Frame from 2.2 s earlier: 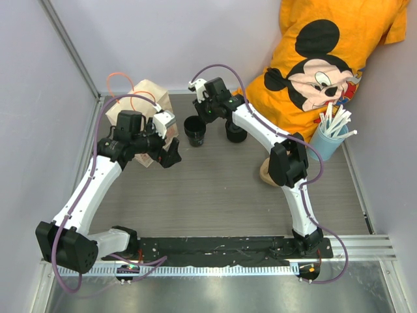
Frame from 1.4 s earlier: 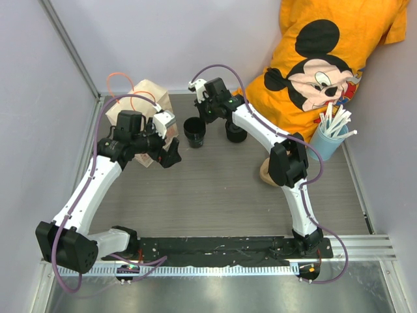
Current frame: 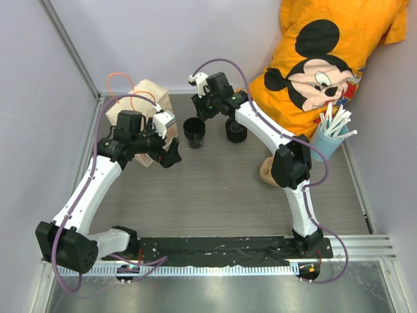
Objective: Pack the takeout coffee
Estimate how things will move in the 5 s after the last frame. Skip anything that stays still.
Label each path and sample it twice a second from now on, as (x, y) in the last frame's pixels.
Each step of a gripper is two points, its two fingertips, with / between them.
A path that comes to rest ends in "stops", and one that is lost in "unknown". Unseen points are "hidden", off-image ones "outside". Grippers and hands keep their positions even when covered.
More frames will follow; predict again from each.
robot's left gripper: (166, 144)/(181, 158) (166, 144)/(181, 158) (166, 144)/(181, 158) (166, 144)/(181, 158) (167, 143)/(183, 156) (168, 136)/(187, 143) (173, 124)/(187, 128) (180, 125)/(188, 127) (183, 126)/(188, 128) stops
robot's right gripper: (198, 116)/(203, 112) (200, 121)/(204, 118) (201, 124)/(203, 122) (200, 125)/(204, 122) (200, 125)/(203, 123) stops

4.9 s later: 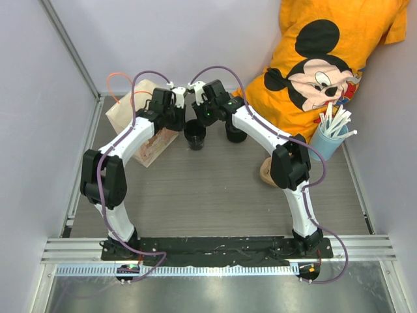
black translucent cup: (195, 133) (193, 133) (193, 132) (193, 131) (192, 128) (194, 123) (194, 116) (196, 108) (198, 104) (210, 141) (213, 174)
robot's left gripper: (184, 126)/(186, 126) (184, 123)/(185, 123) (185, 121)/(185, 121) (185, 121)/(185, 121) (183, 116)/(183, 116) (186, 112)/(186, 112) (185, 106)/(185, 106) (186, 98)/(186, 98) (189, 91)/(190, 91) (213, 123)/(213, 123) (208, 162)/(208, 162)
robot's right gripper: (198, 123)/(200, 122) (198, 123)/(200, 122) (197, 120)/(202, 117) (196, 115)/(202, 111) (198, 113)/(204, 108) (201, 108)/(207, 103) (202, 107)/(208, 103) (205, 97)/(217, 90) (219, 84)/(238, 75) (240, 90)/(260, 83) (241, 96)/(260, 91)

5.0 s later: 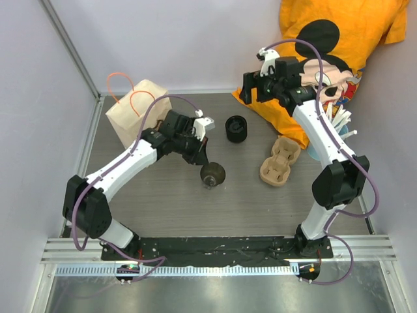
black translucent cup: (212, 175) (215, 181) stops
black cup lid: (236, 125) (236, 125) (236, 125) (236, 125) (236, 125) (236, 125) (235, 126) (235, 127) (234, 124) (232, 117) (231, 110)
robot's left gripper: (208, 162)/(208, 162) (210, 169)/(210, 169) (212, 169)/(213, 170) (210, 166)/(216, 171) (204, 148)/(218, 160) (192, 139)/(207, 149) (191, 139)/(207, 149) (191, 140)/(207, 149) (191, 140)/(207, 149) (192, 133)/(208, 143) (196, 123)/(211, 134)
robot's right gripper: (241, 96)/(260, 91) (239, 108)/(257, 103) (239, 109)/(257, 104) (240, 109)/(256, 105) (240, 117)/(252, 113) (239, 124)/(248, 121) (241, 124)/(246, 123) (242, 125)/(244, 124) (242, 121)/(243, 120) (240, 113)/(242, 112) (235, 108)/(237, 107)

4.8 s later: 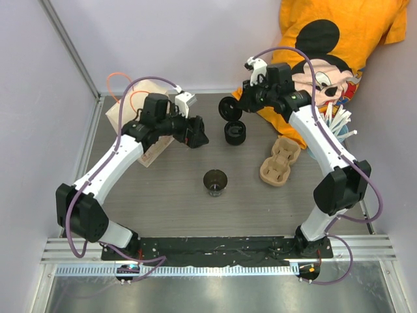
black cup lid: (230, 109) (232, 111) (233, 110) (233, 108) (231, 113) (230, 115) (231, 115) (229, 116) (227, 116) (224, 113) (222, 111)
robot's left gripper: (193, 130)/(208, 140) (195, 116)/(207, 125) (198, 112)/(207, 119) (203, 112)/(211, 115) (215, 108)/(223, 113) (219, 113)/(226, 117) (223, 115)/(227, 117) (226, 116)/(226, 116) (221, 117)/(222, 117) (208, 116)/(208, 116) (209, 113)/(209, 113)
robot's right gripper: (238, 106)/(239, 105) (238, 110)/(239, 109) (233, 116)/(233, 116) (233, 111)/(233, 111) (230, 118)/(230, 119) (231, 118)/(231, 118) (230, 119)/(230, 119) (230, 119)/(230, 119) (232, 117)/(235, 119) (247, 115)/(254, 112) (225, 126)/(232, 119)

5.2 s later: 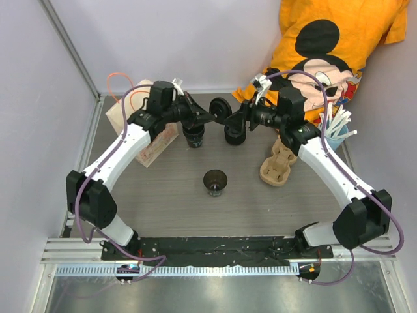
black cup lid: (220, 110) (229, 107) (238, 101) (239, 103) (230, 118) (228, 125) (228, 127) (225, 127) (219, 124) (215, 131) (215, 134)
robot's left gripper: (213, 118)/(214, 117) (218, 117)/(218, 116) (216, 117)/(219, 114) (207, 112)/(216, 115) (214, 110)/(217, 122) (222, 116)/(221, 125) (225, 121)/(223, 125) (226, 124)/(225, 126) (213, 120)/(215, 120) (210, 127)/(212, 126) (212, 130)/(213, 128)
robot's right gripper: (224, 122)/(232, 115) (224, 116)/(227, 114) (227, 113)/(231, 111) (240, 110)/(241, 108) (234, 125)/(234, 124) (232, 131)/(232, 130) (232, 133)/(232, 132) (237, 126)/(236, 124) (249, 123)/(256, 113) (226, 146)/(229, 135) (220, 151)/(222, 141)

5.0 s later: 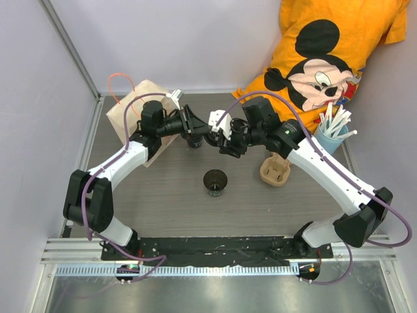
robot's right gripper: (220, 151)/(222, 141) (215, 150)/(216, 142) (216, 148)/(216, 144) (216, 146)/(216, 146) (217, 145)/(217, 143) (221, 145)/(222, 129) (219, 150)/(219, 137) (216, 147)/(216, 140) (216, 150)/(217, 145) stops

